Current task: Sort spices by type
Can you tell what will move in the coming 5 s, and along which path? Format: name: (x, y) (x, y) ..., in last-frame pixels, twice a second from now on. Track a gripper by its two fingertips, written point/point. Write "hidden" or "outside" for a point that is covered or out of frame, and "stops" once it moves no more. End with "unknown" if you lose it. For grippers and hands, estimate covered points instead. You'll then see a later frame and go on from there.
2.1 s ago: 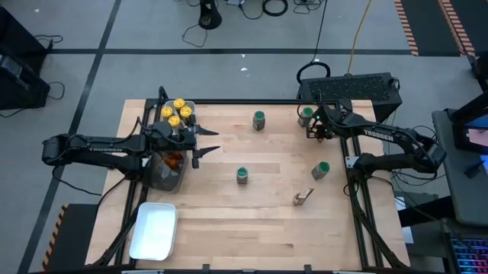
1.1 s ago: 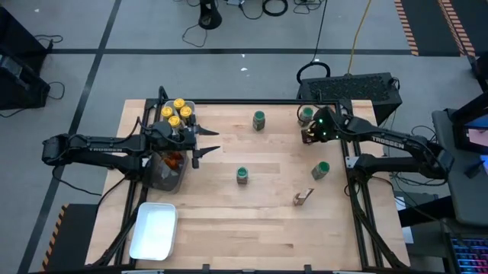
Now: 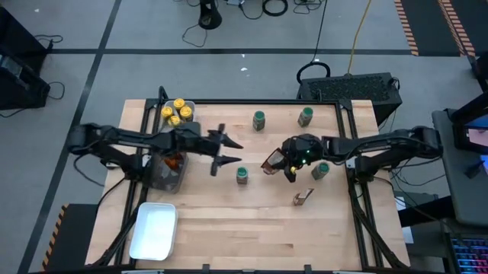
brown spice packet: (274, 161) (268, 168) (268, 167) (268, 166) (267, 164) (267, 164) (267, 164) (255, 153) (244, 142) (229, 140) (223, 149)
robot's left gripper: (243, 149)/(241, 160) (267, 150)/(266, 162) (270, 152)/(269, 163) (271, 152)/(270, 163) (271, 152)/(270, 163) (271, 154)/(270, 160) (270, 158)/(270, 158) (268, 151)/(268, 151) (254, 135)/(254, 135) (227, 136)/(227, 136) (222, 144)/(222, 144)
robot's right gripper: (272, 165)/(272, 165) (266, 172)/(266, 172) (267, 171)/(267, 170) (267, 168)/(267, 167) (265, 166)/(265, 165) (265, 166)/(265, 166) (264, 168)/(265, 162) (271, 163)/(273, 152) (277, 154)/(281, 143) stops

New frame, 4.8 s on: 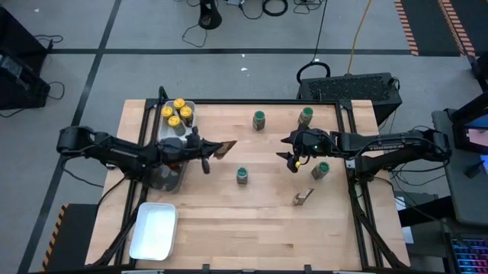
robot's left gripper: (224, 145)/(224, 145) (222, 144)/(222, 144) (223, 147)/(223, 147) (222, 145)/(224, 149) (221, 146)/(223, 153) (217, 134)/(220, 142) (219, 130)/(222, 137) (222, 134)/(222, 142) (222, 130)/(217, 135) (221, 136)/(215, 138) (222, 139)/(216, 139)

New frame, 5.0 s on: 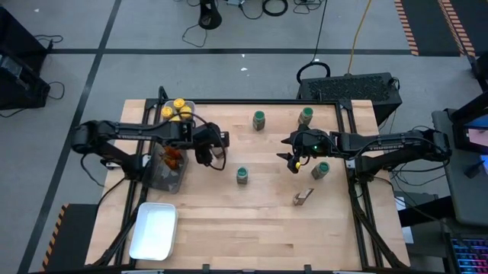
brown spice packet: (220, 149) (220, 149) (220, 149) (220, 149) (220, 149) (220, 149) (220, 150) (214, 154) (205, 159) (197, 164) (189, 170)
robot's left gripper: (222, 139)/(216, 139) (223, 140)/(216, 139) (223, 142)/(217, 141) (223, 147)/(216, 147) (223, 148)/(217, 148) (225, 147)/(218, 146) (223, 145)/(220, 145) (223, 145)/(222, 145) (209, 145)/(209, 145) (185, 156)/(185, 156) (179, 166)/(179, 166)

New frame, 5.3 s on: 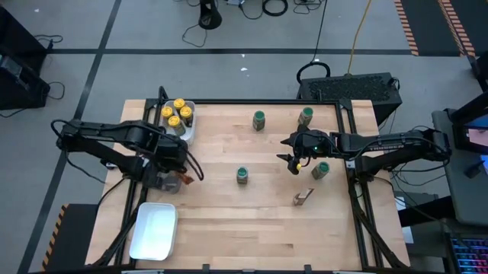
brown spice packet: (183, 175) (175, 175) (170, 174) (170, 170) (169, 167) (168, 167) (168, 167) (167, 167) (168, 167) stops
robot's left gripper: (170, 170)/(170, 170) (162, 170)/(162, 170) (157, 169)/(157, 169) (158, 163)/(158, 163) (158, 161)/(158, 161) (152, 160)/(152, 160) (158, 162)/(158, 162) (158, 160)/(157, 161) (161, 155)/(158, 161) (167, 152)/(165, 159) (193, 159)/(191, 166)

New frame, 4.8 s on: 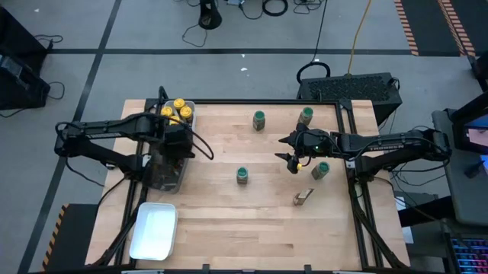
robot's left gripper: (181, 154)/(179, 161) (209, 167)/(206, 175) (237, 177)/(234, 185) (269, 189)/(268, 197) (299, 197)/(300, 206) (303, 196)/(305, 204) (304, 200)/(305, 208) (303, 197)/(305, 205) (301, 195)/(303, 203) (300, 191)/(303, 199) (301, 195)/(302, 195)
robot's right gripper: (275, 154)/(279, 142) (275, 154)/(279, 142) (276, 154)/(279, 142) (283, 158)/(286, 146) (286, 158)/(288, 146) stops

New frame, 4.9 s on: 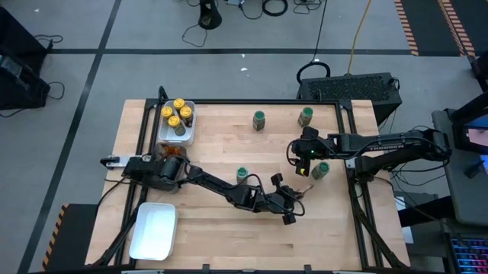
brown spice packet: (303, 193) (303, 199) (288, 200) (217, 183) (173, 174) (168, 176) stops
robot's left gripper: (301, 194)/(302, 196) (302, 197)/(302, 197) (285, 199)/(285, 199) (223, 185)/(223, 185) (172, 173)/(172, 173) (161, 170)/(161, 170) (158, 172)/(158, 172) (161, 174)/(161, 174) (161, 174)/(161, 174) (163, 171)/(163, 171) (163, 171)/(163, 171)

